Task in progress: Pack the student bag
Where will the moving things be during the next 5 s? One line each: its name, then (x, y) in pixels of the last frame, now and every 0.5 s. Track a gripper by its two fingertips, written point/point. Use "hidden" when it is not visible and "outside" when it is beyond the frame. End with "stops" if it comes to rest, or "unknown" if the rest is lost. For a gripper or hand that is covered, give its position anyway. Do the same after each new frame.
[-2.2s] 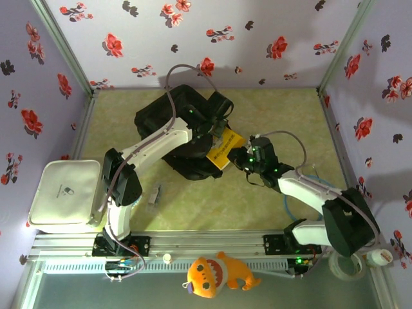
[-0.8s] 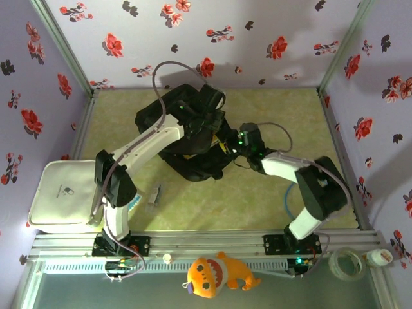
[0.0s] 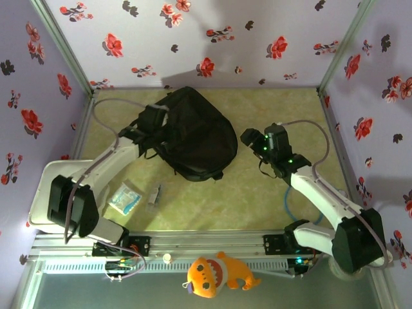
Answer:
black backpack: (189, 134) (189, 134) (190, 133) (191, 132) (194, 131) (200, 129) stops
robot's left gripper: (166, 135)/(181, 131) (154, 153)/(159, 148) (160, 154)/(164, 149) (164, 149)/(164, 149) (177, 143)/(177, 143) (188, 142)/(188, 142) stops
robot's right gripper: (245, 135)/(257, 146) (236, 143)/(248, 153) (233, 146)/(245, 155) (229, 152)/(238, 158) (238, 144)/(243, 148) (249, 137)/(261, 141) (213, 156)/(223, 156) (204, 161)/(212, 161) (205, 157)/(212, 157) (212, 157)/(212, 157) (233, 162)/(233, 162)

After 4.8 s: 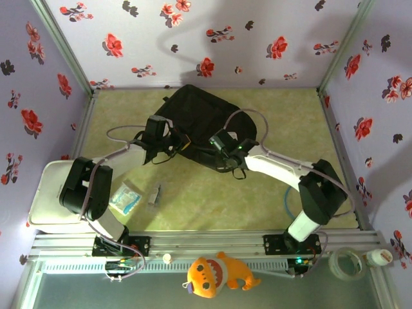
black backpack: (203, 128) (201, 127) (199, 126) (196, 125) (193, 123) stops
robot's left gripper: (189, 141)/(189, 141) (187, 140)/(187, 140) (186, 141)/(186, 141) (166, 143)/(173, 134) (171, 154)/(178, 143) (179, 149)/(181, 147) (181, 149)/(181, 149) (183, 148)/(183, 148) (184, 145)/(184, 145) (185, 143)/(185, 143) (180, 146)/(180, 146)
robot's right gripper: (226, 160)/(226, 160) (244, 161)/(244, 161) (247, 158)/(247, 158) (220, 157)/(220, 157) (197, 154)/(197, 154) (197, 155)/(197, 155) (210, 158)/(210, 158) (222, 154)/(222, 154) (219, 154)/(219, 154) (229, 155)/(229, 155) (235, 158)/(235, 158)

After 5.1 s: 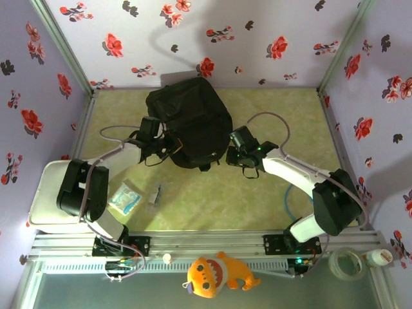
black backpack: (190, 122) (190, 122) (190, 122) (190, 122) (190, 122) (192, 123) (200, 125) (206, 126) stops
robot's left gripper: (180, 145)/(180, 145) (180, 146)/(180, 146) (180, 145)/(180, 145) (180, 145)/(180, 145) (180, 145)/(180, 145) (180, 145)/(180, 145) (183, 135)/(183, 135) (161, 138)/(173, 131) (173, 161)/(183, 151) (180, 156)/(181, 155) (179, 155)/(179, 155)
robot's right gripper: (230, 158)/(235, 159) (214, 160)/(223, 159) (213, 158)/(215, 157) (211, 162)/(211, 162) (223, 156)/(223, 156) (230, 153)/(230, 153) (205, 171)/(205, 171) (198, 166)/(198, 166) (197, 166)/(197, 166) (208, 164)/(208, 164) (235, 158)/(235, 158)

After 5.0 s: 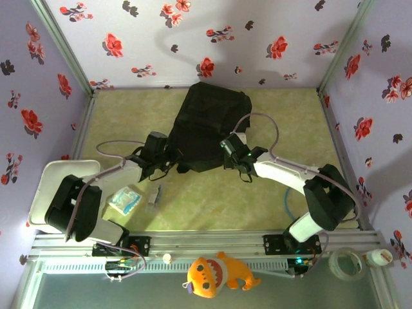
black backpack: (209, 127) (208, 127) (207, 128) (207, 129) (207, 129) (207, 129) (207, 130) (211, 133) (215, 136) (219, 139) (225, 143)
robot's left gripper: (179, 155)/(179, 155) (181, 158)/(182, 158) (182, 158)/(182, 158) (179, 161)/(181, 159) (173, 160)/(181, 157) (202, 154)/(212, 154) (212, 161)/(220, 162) (214, 164)/(217, 164) (215, 165)/(220, 166) (201, 144)/(215, 144) (215, 127)/(227, 127)
robot's right gripper: (235, 158)/(235, 158) (239, 149)/(239, 149) (239, 146)/(241, 146) (239, 148)/(249, 148) (236, 144)/(246, 151) (238, 145)/(240, 146) (235, 140)/(235, 140) (236, 136)/(236, 136) (243, 135)/(243, 135) (269, 149)/(269, 149) (259, 136)/(273, 143)

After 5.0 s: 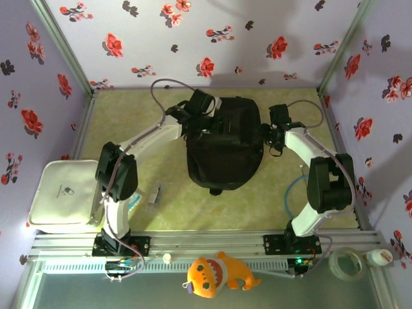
black backpack: (225, 143) (223, 143) (215, 143) (214, 143) (214, 143) (214, 143) (215, 143) (215, 144) (218, 143) stops
robot's left gripper: (215, 127)/(227, 128) (232, 126)/(241, 127) (231, 129)/(239, 131) (229, 131)/(237, 134) (228, 132)/(231, 133) (227, 131)/(227, 131) (221, 131)/(221, 131) (200, 125)/(200, 125) (186, 123)/(186, 123) (177, 124)/(185, 125) (149, 157)/(169, 156)
robot's right gripper: (260, 136)/(273, 143) (252, 135)/(257, 139) (243, 145)/(246, 148) (241, 146)/(244, 149) (240, 146)/(243, 149) (240, 147)/(243, 149) (243, 148)/(244, 149) (246, 149)/(247, 150) (249, 149)/(250, 149) (249, 133)/(256, 136) (249, 136)/(266, 143)

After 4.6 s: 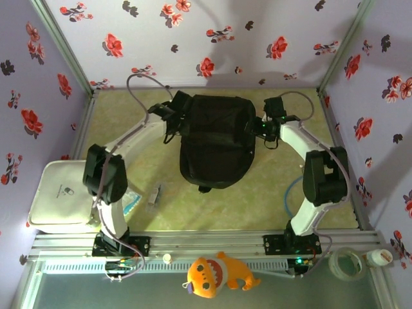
clear plastic case: (154, 196) (154, 196) (154, 196) (154, 197) (156, 197) (171, 172) (190, 155) (196, 148) (207, 140) (230, 140) (236, 144)
robot's left gripper: (172, 127)/(184, 128) (148, 169)/(167, 167) (147, 191)/(165, 189) (150, 192)/(164, 190) (152, 191)/(162, 190) (166, 162)/(175, 160) (185, 148)/(192, 143) (187, 143)/(193, 137) (174, 135)/(185, 123) (183, 134)/(190, 129) (187, 135)/(187, 135)
robot's right gripper: (249, 129)/(260, 134) (246, 139)/(263, 146) (219, 155)/(235, 161) (240, 150)/(256, 158) (244, 147)/(260, 155) (223, 152)/(239, 156) (193, 165)/(207, 164) (192, 154)/(195, 154) (208, 147)/(211, 147) (229, 146)/(232, 147) (234, 150)/(237, 151)

